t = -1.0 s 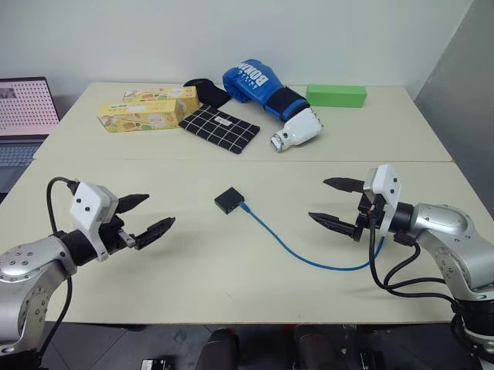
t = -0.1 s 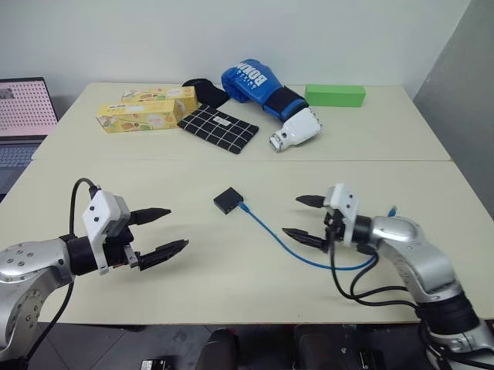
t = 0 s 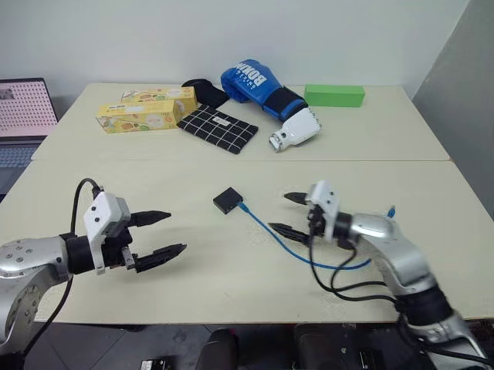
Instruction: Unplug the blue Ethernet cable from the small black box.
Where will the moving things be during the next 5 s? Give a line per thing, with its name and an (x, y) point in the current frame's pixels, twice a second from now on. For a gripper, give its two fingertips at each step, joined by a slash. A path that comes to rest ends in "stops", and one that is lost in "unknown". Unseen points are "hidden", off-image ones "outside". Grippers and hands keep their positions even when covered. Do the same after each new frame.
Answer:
small black box: (228, 200) (228, 200) (228, 200) (239, 192) (224, 219) (215, 219) (216, 220) (226, 223) (231, 225) stops
blue Ethernet cable: (322, 247) (322, 247) (322, 247) (331, 241) (330, 235) (328, 232) (329, 231) (335, 233) (339, 234) stops
left gripper: (171, 214)/(187, 246) (167, 208)/(182, 238) (163, 203)/(179, 233) (169, 207)/(186, 229) (210, 216)/(220, 235) (216, 217)/(224, 229) (219, 220)/(227, 229) (230, 222)/(236, 232) (235, 224)/(241, 235) stops
right gripper: (283, 196)/(268, 224) (263, 199)/(249, 218) (246, 204)/(240, 211) (261, 192)/(259, 197) (248, 203)/(249, 211) (241, 203)/(242, 211) (243, 205)/(245, 221) (243, 205)/(241, 227) (244, 204)/(239, 226) (249, 204)/(245, 223) (249, 206)/(245, 224)

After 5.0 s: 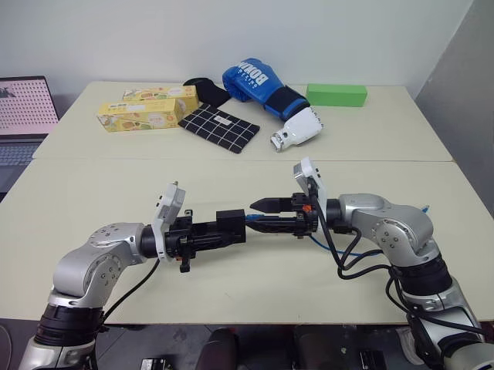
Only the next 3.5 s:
small black box: (231, 227) (232, 225) (227, 228) (213, 214) (194, 187) (174, 177) (167, 187) (165, 191)
blue Ethernet cable: (340, 234) (340, 234) (345, 238) (359, 239) (372, 236) (378, 236) stops
left gripper: (235, 226)/(241, 237) (235, 224)/(242, 236) (231, 226)/(238, 237) (216, 212)/(223, 222) (196, 186)/(203, 194) (175, 176)/(183, 182) (161, 190)/(174, 196) (146, 209)/(171, 218)
right gripper: (249, 206)/(245, 224) (249, 214)/(247, 220) (260, 216)/(258, 222) (282, 203)/(278, 211) (302, 180)/(292, 195) (278, 175)/(269, 197) (261, 182)/(253, 204) (276, 186)/(267, 207)

